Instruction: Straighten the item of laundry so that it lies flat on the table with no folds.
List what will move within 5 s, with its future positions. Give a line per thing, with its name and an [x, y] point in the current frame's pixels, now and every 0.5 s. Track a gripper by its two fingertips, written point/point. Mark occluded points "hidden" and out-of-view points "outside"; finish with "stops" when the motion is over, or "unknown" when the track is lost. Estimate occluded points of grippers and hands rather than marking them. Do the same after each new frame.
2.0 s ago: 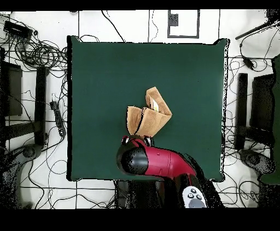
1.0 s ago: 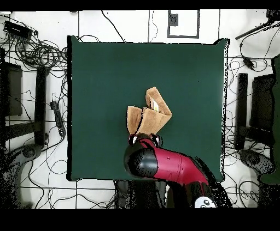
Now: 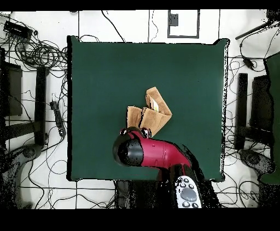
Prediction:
tan towel: [149, 115] [149, 115] [149, 115] [149, 115] [148, 115] [148, 115] [151, 113] [156, 115] [160, 123] [160, 125] [159, 127]
gripper: [133, 129]/[142, 128] [135, 126]/[143, 126] [138, 124]/[147, 125] [139, 123]/[148, 123] [143, 123]/[143, 123] [143, 123]/[143, 123] [152, 118]/[152, 118] [170, 126]/[170, 126] [172, 134]/[172, 134] [169, 138]/[169, 138] [161, 140]/[169, 142]

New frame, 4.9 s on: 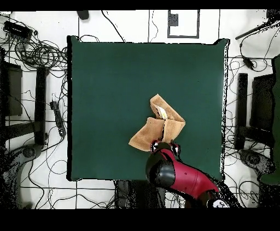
gripper: [162, 139]/[171, 140] [160, 142]/[169, 143] [159, 148]/[169, 150] [145, 140]/[155, 141] [142, 131]/[151, 132] [147, 128]/[156, 129] [147, 128]/[156, 129] [147, 126]/[155, 128] [153, 124]/[162, 126] [164, 121]/[173, 124] [159, 125]/[169, 127]

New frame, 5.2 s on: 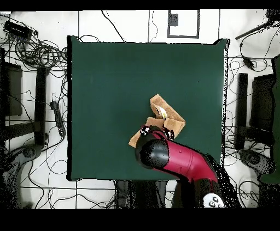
tan towel: [159, 127] [159, 127] [158, 127] [158, 128] [158, 128] [160, 128] [161, 129] [164, 134] [165, 137] stops
gripper: [153, 127]/[162, 129] [151, 128]/[160, 130] [150, 130]/[159, 131] [144, 134]/[152, 135] [144, 136]/[152, 137] [151, 136]/[159, 138] [154, 141]/[163, 142] [163, 150]/[171, 152] [171, 158]/[179, 160] [171, 158]/[179, 160] [165, 155]/[173, 156]

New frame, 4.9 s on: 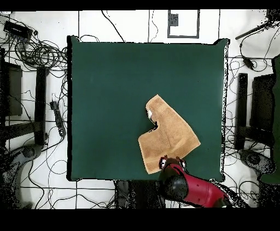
tan towel: [166, 137] [166, 137] [166, 137] [166, 137] [166, 137] [166, 137] [166, 137] [164, 136] [162, 135] [159, 131] [158, 127]
gripper: [166, 156]/[175, 158] [159, 151]/[168, 152] [150, 149]/[159, 150] [148, 148]/[156, 149] [148, 147]/[156, 148] [148, 147]/[156, 149] [147, 147]/[155, 149] [143, 145]/[151, 146] [141, 142]/[149, 143] [135, 137]/[143, 138] [133, 128]/[141, 129]

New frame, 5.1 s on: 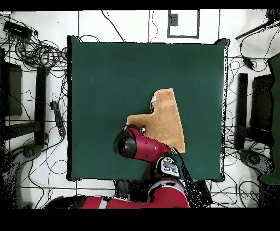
tan towel: [158, 126] [159, 125] [160, 126] [160, 129] [160, 129] [161, 129] [164, 130] [169, 135] [171, 139] stops
gripper: [134, 125]/[142, 125] [136, 121]/[144, 121] [138, 128]/[147, 129] [139, 142]/[147, 143] [139, 142]/[147, 142] [140, 143]/[148, 143] [146, 145]/[154, 145] [156, 152]/[164, 153] [165, 162]/[173, 162] [171, 163]/[180, 164] [172, 161]/[180, 161]

